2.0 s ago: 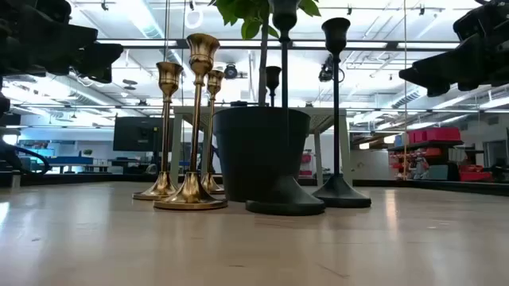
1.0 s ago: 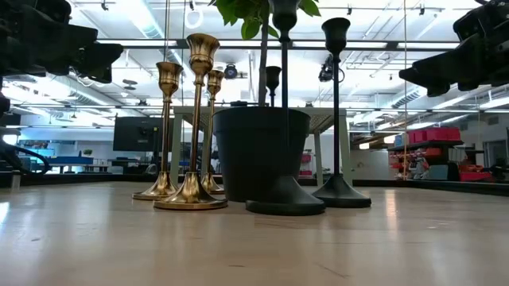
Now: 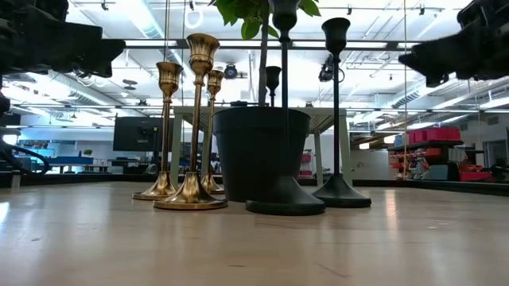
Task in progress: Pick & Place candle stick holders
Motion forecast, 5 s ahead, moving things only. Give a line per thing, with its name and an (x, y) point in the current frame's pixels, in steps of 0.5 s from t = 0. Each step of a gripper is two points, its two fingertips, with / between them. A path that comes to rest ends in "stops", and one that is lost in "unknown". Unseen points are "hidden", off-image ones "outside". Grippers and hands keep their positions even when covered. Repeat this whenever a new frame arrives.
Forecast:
medium black candlestick holder: (338, 114) (338, 114) (338, 114) (338, 114) (338, 114) (338, 114) (339, 113) (367, 59) (368, 44) (360, 37) (318, 59)
robot's left gripper: (126, 45)/(104, 36) (129, 48)/(111, 39) (130, 49)/(112, 40) (130, 49)/(112, 40) (130, 50)/(112, 42) (130, 53)/(112, 44) (130, 53)/(112, 44) (130, 53)/(112, 44) (130, 52)/(112, 44) (131, 53)/(113, 45) (132, 54)/(116, 46)
robot's right gripper: (408, 50)/(398, 59) (408, 44)/(396, 59) (391, 40)/(379, 55) (372, 53)/(360, 68) (336, 79)/(328, 91) (322, 84)/(319, 89) (322, 86)/(321, 86) (355, 34)/(355, 34) outside (356, 15)/(356, 15) (311, 46)/(311, 46)

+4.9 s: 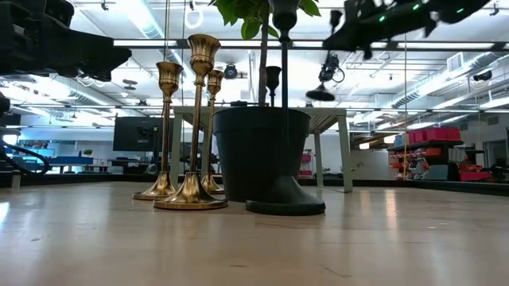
medium black candlestick holder: (327, 56) (285, 71) (279, 73) (272, 75) (269, 77) stops
robot's right gripper: (320, 45)/(320, 45) (277, 61)/(277, 61) (264, 58)/(264, 58) (261, 62)/(261, 62) (258, 72)/(258, 72) (260, 77)/(260, 77) (259, 77)/(260, 78) (259, 77)/(262, 79) (265, 67)/(269, 73) (302, 65)/(307, 70) (359, 48)/(355, 63)

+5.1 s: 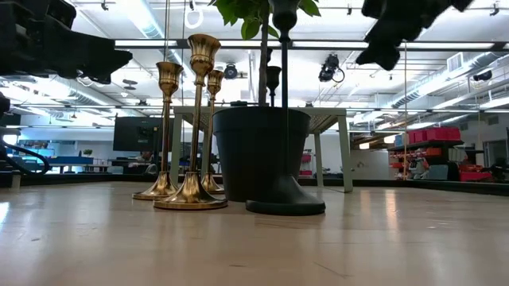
tall black candlestick holder: (285, 105) (285, 105) (285, 105) (283, 105) (285, 105) (283, 99) (273, 68) (266, 49) hidden hidden hidden
robot's left gripper: (133, 57)/(117, 48) (133, 58)/(117, 46) (133, 57)/(117, 42) (133, 57)/(117, 42) (133, 56)/(117, 42) (133, 56)/(117, 42) (133, 55)/(117, 41) (130, 44)/(112, 26) (115, 12)/outside outside outside
robot's right gripper: (364, 42)/(358, 60) (372, 17)/(356, 46) (341, 22)/(326, 53) (294, 41)/(289, 66) (286, 38)/(284, 64) (269, 57)/(269, 61) (271, 38)/(271, 39) outside outside outside outside

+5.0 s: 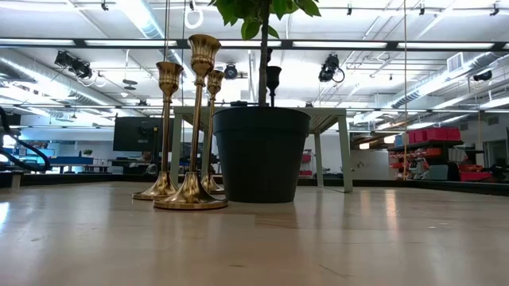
robot's left gripper: outside outside outside outside outside outside outside outside outside outside (120, 1)/(120, 1)

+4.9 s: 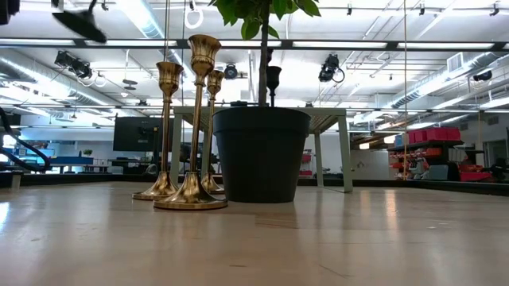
tall black candlestick holder: (91, 5) (95, 27) (94, 27) (102, 31) (127, 45) (177, 44) (204, 64) (211, 68) (217, 72) (221, 76) (222, 79)
robot's left gripper: outside (117, 21)/(117, 21) (114, 22)/(114, 22) (117, 33)/(117, 33) (138, 50)/(138, 50) (187, 46)/(187, 46) (214, 67)/(214, 67) (218, 69)/(218, 69) (227, 81)/(227, 81) (226, 87)/(226, 87) (229, 92)/(230, 92)
robot's right gripper: outside outside outside outside outside outside outside outside (320, 9)/(321, 10) (320, 11)/(321, 13) (316, 17)/(317, 18)

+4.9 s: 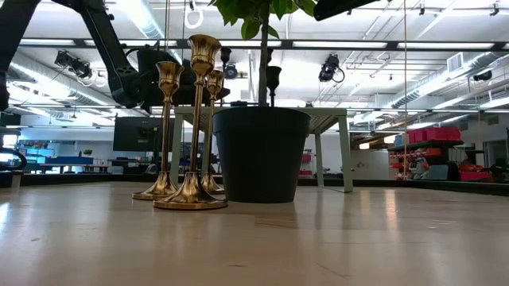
gray-green metal shelf: (262, 148) (262, 148) (262, 148) (262, 148) (262, 148) (262, 148) (262, 148) (262, 148) (266, 148) (271, 149) (274, 149)
robot's left gripper: (229, 91)/(230, 90) (229, 94)/(230, 93) (226, 93)/(227, 91) (218, 90)/(217, 85) (203, 85)/(196, 77) (191, 76)/(181, 67) (188, 90)/(179, 82) (194, 101)/(189, 95) (201, 96)/(199, 90) (221, 110)/(218, 106) (225, 110)/(223, 106)

